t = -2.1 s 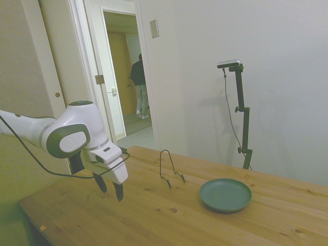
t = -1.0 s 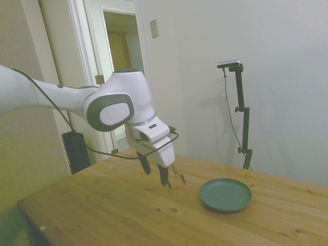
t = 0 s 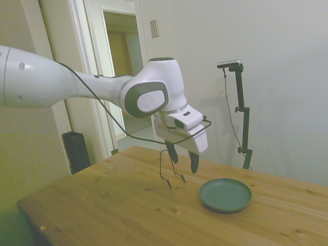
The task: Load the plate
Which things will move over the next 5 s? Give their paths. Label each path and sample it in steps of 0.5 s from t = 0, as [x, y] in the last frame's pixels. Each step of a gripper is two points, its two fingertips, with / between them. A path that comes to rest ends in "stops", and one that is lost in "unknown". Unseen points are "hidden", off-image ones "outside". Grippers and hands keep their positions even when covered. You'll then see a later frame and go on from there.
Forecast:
green plate: [225, 195] [225, 195] [225, 195] [225, 195] [225, 195] [225, 195] [225, 195] [225, 195] [223, 196] [216, 194] [210, 193]
gripper: [193, 171]/[176, 162] [214, 167]/[199, 159] [217, 179]/[202, 171] [218, 182]/[203, 174] [216, 184]/[201, 177] [211, 188]/[197, 181] [210, 187]/[197, 182] [208, 187]/[201, 184] [207, 185]/[204, 184] [206, 183]/[206, 183] [199, 178]/[199, 178]

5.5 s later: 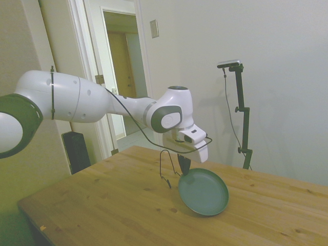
green plate: [203, 192] [191, 180] [180, 165] [174, 160] [172, 153] [171, 150] [171, 151] [170, 150] stops
gripper: [185, 172]/[185, 172] [176, 159]/[176, 159] [165, 146]/[165, 146] [161, 141]/[161, 141] [159, 134]/[159, 134] [159, 130]/[159, 130] [160, 134]/[160, 134] [159, 130]/[159, 130] [161, 128]/[161, 128] stops

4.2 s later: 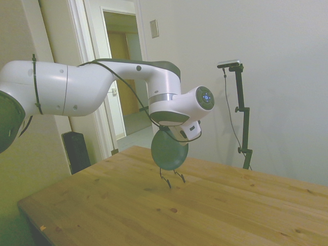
green plate: [170, 148] [170, 148] [170, 148] [169, 148] [169, 148] [169, 151] [171, 156] [170, 157] stops
gripper: [161, 128]/[161, 128] [162, 128]/[162, 128] [162, 128]/[162, 128] [162, 128]/[162, 128] [162, 128]/[162, 128] [162, 131]/[162, 131] [164, 138]/[164, 138] [163, 140]/[163, 140] [163, 140]/[163, 140] [163, 139]/[163, 139] [163, 137]/[163, 137]

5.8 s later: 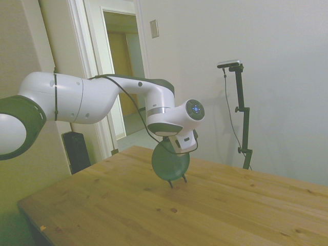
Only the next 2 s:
gripper: [165, 139]/[165, 139] [166, 139]/[166, 139] [166, 140]/[165, 139] [166, 140]/[162, 132] [157, 147]/[149, 132]

